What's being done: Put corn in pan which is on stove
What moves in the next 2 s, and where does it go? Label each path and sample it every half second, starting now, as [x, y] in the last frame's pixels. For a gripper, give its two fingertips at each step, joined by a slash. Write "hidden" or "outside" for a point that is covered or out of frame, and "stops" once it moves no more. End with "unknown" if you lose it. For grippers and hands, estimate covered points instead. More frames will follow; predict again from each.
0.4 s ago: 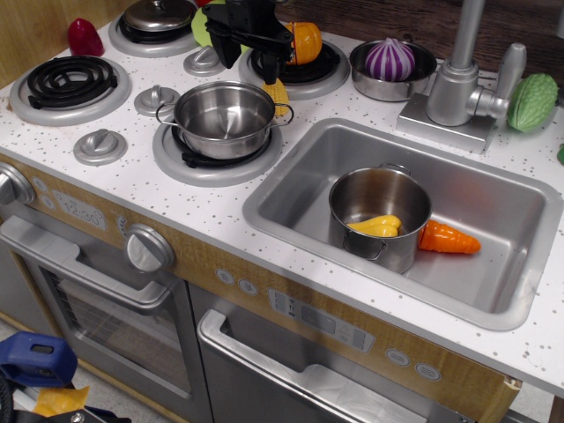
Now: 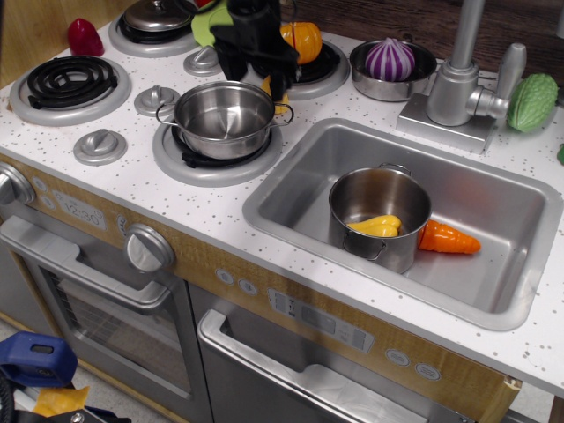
yellow toy corn: [276, 96] [275, 96] [273, 97] [251, 59] [226, 21]
black robot gripper: [234, 84]/[278, 100] [243, 92]/[284, 108] [252, 99]/[287, 113] [232, 57]/[268, 75] [208, 19]/[246, 39]

